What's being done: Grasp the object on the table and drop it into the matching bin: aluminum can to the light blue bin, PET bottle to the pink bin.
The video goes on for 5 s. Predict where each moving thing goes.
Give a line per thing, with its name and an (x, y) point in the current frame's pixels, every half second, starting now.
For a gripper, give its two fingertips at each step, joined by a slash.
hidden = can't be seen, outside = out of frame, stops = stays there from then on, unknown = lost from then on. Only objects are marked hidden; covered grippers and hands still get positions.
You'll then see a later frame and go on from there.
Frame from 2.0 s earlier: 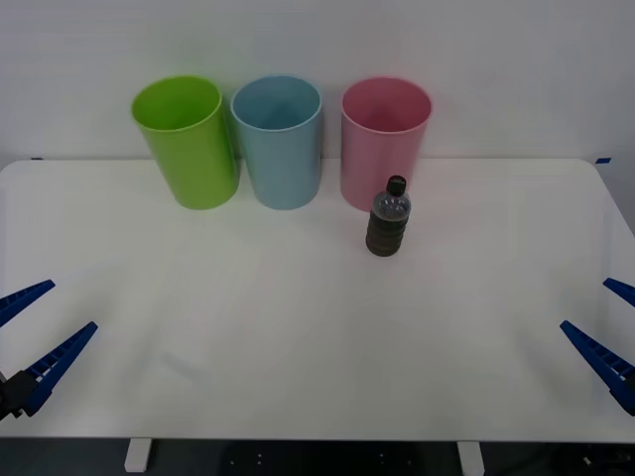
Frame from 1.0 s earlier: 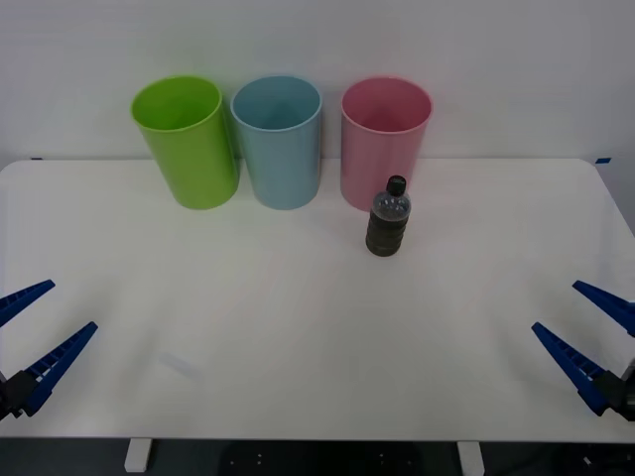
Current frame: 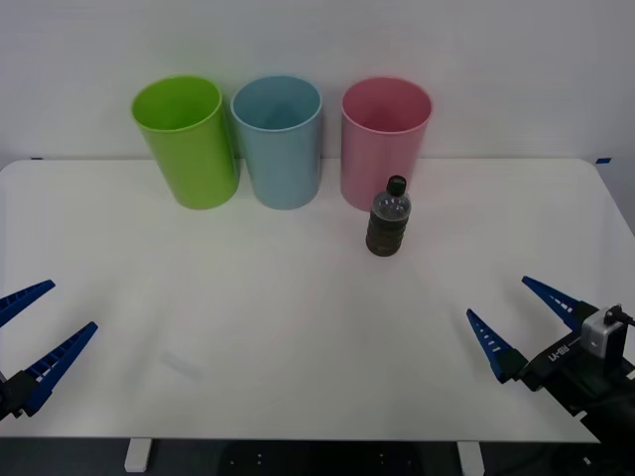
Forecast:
PET bottle with dark liquid and black cap: (389, 218) (389, 218) (389, 218) (389, 218) (389, 218) (389, 218) (389, 218) (389, 218) (390, 216) (389, 210) (393, 187)
robot's right gripper: (475, 312)/(526, 282) (444, 285)/(495, 262) (421, 267)/(470, 248) (402, 254)/(450, 236) (380, 241)/(426, 223) (366, 228)/(410, 211) (356, 223)/(400, 207) (362, 220)/(395, 208) (375, 213)/(385, 210) (376, 209)/(386, 205) (377, 185)/(387, 182)

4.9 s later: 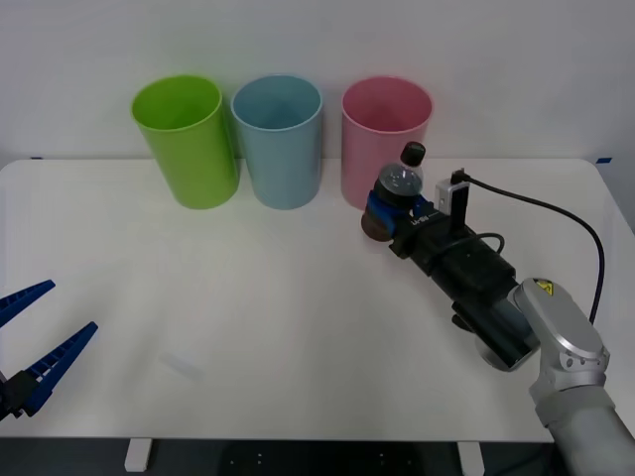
PET bottle with dark liquid and black cap: (392, 194) (402, 142) (412, 90) (420, 38) (410, 24) (404, 27) (391, 84) (377, 146) (375, 152) stops
robot's right gripper: (376, 190)/(386, 186) (390, 147)/(400, 144) (393, 91)/(403, 88) (397, 37)/(407, 34) (391, 19)/(403, 17) (388, 23)/(399, 21) (371, 26)/(408, 19) (361, 26)/(416, 15) (367, 34)/(423, 21) (376, 81)/(428, 61) (405, 144)/(456, 111)

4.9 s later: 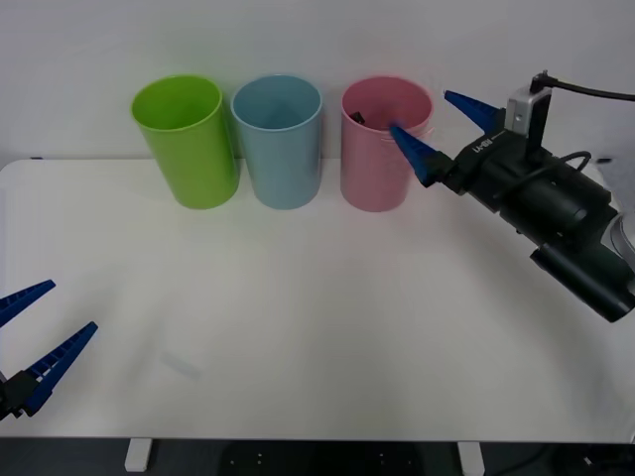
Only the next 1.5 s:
robot's right gripper: (395, 125)/(446, 97) (438, 197)/(488, 154) (475, 259)/(520, 214) (486, 285)/(530, 242)

